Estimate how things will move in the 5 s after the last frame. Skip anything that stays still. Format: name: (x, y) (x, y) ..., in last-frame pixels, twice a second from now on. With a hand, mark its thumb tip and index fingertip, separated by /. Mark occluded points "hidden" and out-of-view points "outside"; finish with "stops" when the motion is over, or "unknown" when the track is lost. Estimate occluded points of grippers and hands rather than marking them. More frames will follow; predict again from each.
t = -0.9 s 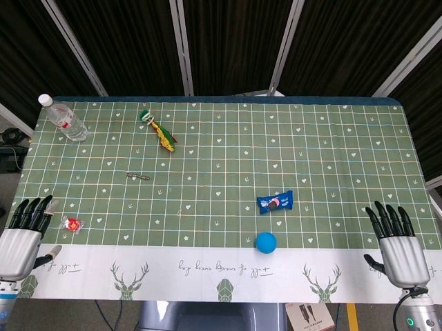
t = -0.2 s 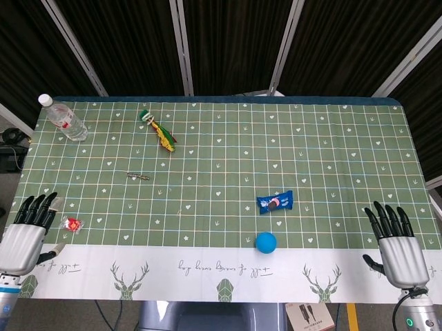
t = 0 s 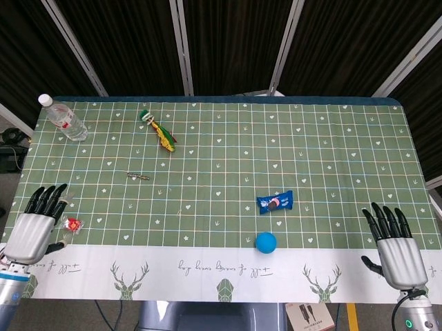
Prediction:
left robot hand: (71, 235)/(72, 193) (99, 207)/(105, 174) (128, 187)/(137, 161) (144, 186)/(154, 163) (144, 183)/(153, 165) (144, 182)/(152, 169) (144, 180)/(150, 172) (142, 179)/(146, 173) (142, 179)/(146, 174) (146, 180)/(150, 173) (152, 180)/(156, 173)

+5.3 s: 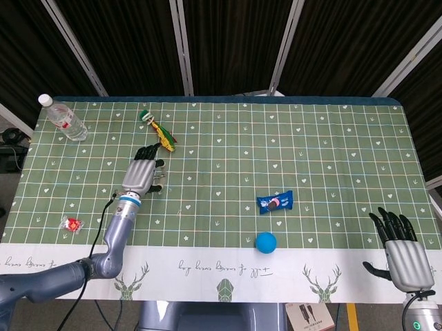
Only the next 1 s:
small metal rod: (155, 177) (162, 188) (174, 204)
left robot hand: (160, 179)/(162, 172) (168, 188)/(167, 181) (179, 204)/(179, 197)

